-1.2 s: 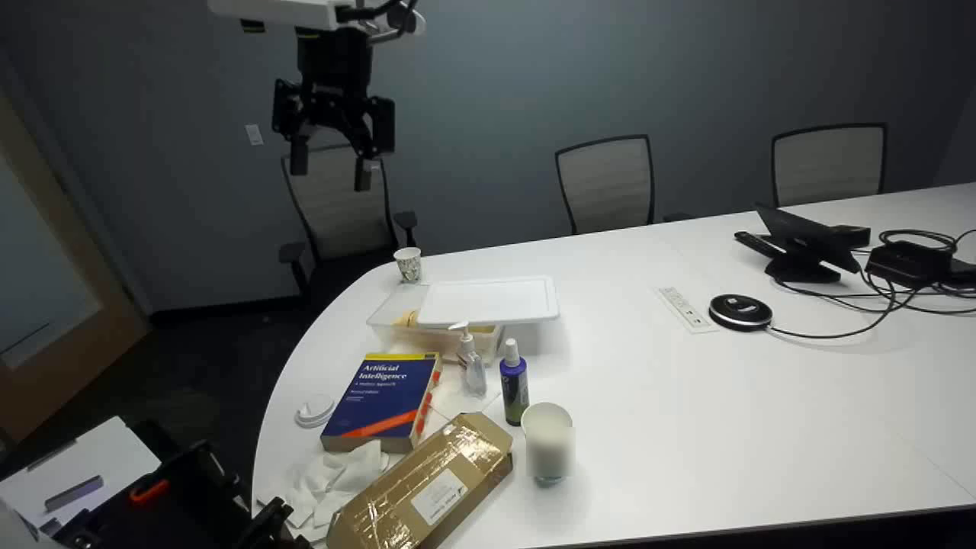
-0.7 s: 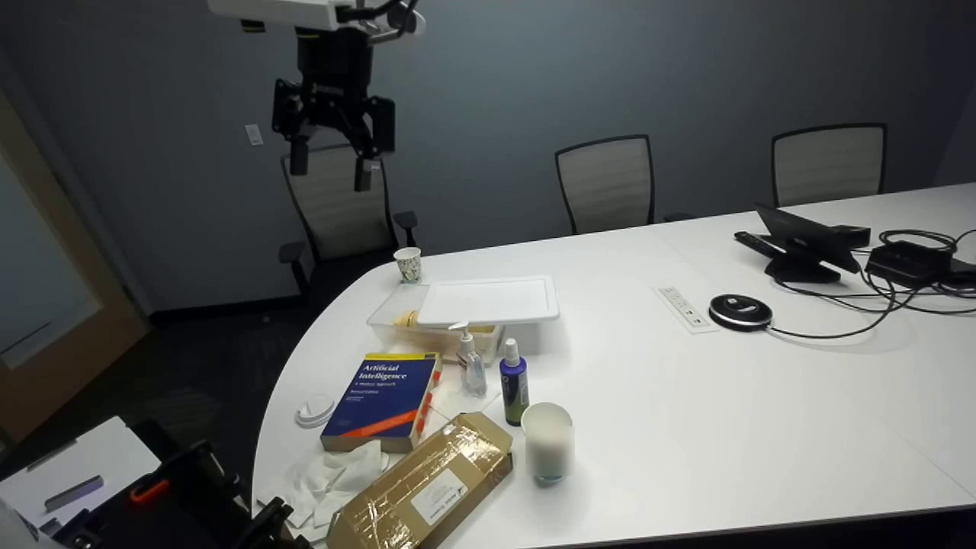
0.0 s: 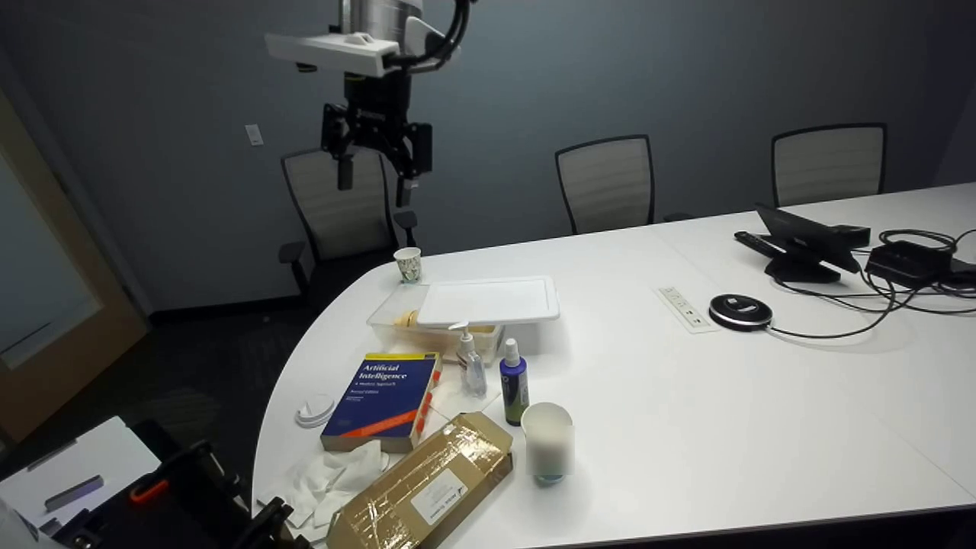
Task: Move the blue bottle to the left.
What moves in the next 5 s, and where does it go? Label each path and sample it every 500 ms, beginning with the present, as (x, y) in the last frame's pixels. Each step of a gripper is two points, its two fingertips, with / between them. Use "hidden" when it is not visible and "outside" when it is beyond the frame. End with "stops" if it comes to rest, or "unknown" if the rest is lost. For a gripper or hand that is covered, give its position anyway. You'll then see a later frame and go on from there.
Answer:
blue spray bottle: (514, 386) (514, 386) (514, 386) (514, 386) (514, 386) (514, 386) (514, 386) (514, 385) (519, 372) (508, 330) (455, 287)
gripper: (403, 205)/(350, 190) (477, 248)/(435, 231) (506, 296)/(473, 274) (523, 329)/(494, 303) (524, 350)/(498, 323) (524, 361)/(501, 332) (520, 368)/(502, 345) (515, 365)/(507, 356) (518, 359)/(511, 350) (517, 305)/(509, 299) (453, 249)/(445, 246)

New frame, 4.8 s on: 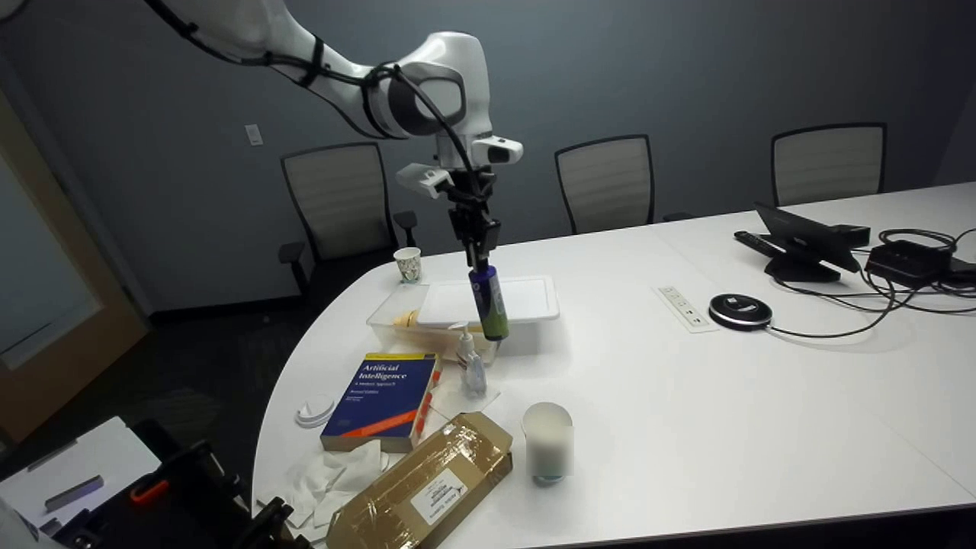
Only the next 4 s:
blue spray bottle: (486, 296) (408, 274) (368, 286) (338, 307) (308, 328) (319, 336) (328, 343) stops
gripper: (482, 269)/(474, 264) (402, 236)/(393, 234) (339, 262)/(328, 260) (312, 287)/(299, 286) (308, 306)/(295, 305) (324, 325)/(312, 325) (336, 317)/(311, 318) (348, 300)/(313, 298) (387, 264)/(357, 254)

